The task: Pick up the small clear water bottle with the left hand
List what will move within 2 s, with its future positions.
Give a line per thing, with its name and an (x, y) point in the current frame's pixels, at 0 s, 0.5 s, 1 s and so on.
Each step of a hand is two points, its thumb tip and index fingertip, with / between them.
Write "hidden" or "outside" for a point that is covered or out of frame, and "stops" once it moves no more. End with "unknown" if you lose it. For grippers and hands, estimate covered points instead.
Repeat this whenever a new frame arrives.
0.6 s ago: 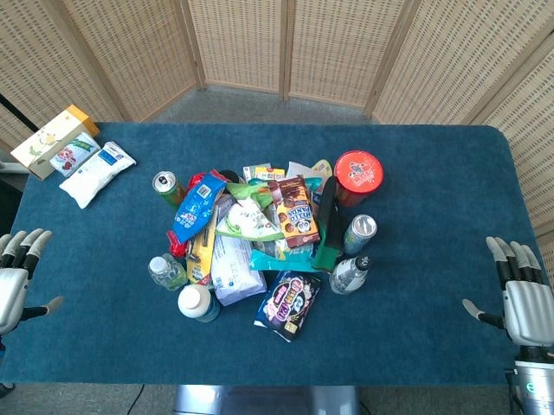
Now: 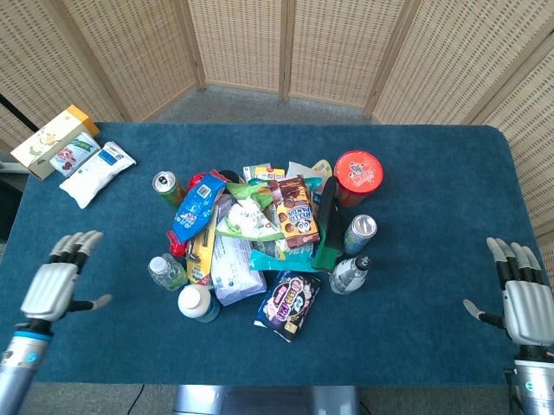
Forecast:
small clear water bottle: (169, 272) (169, 272) (169, 272) (153, 263) (114, 238)
left hand: (110, 297)/(101, 233) (159, 293)/(153, 233) (177, 289)/(169, 235) (165, 275)/(156, 243) (132, 247)/(115, 214)

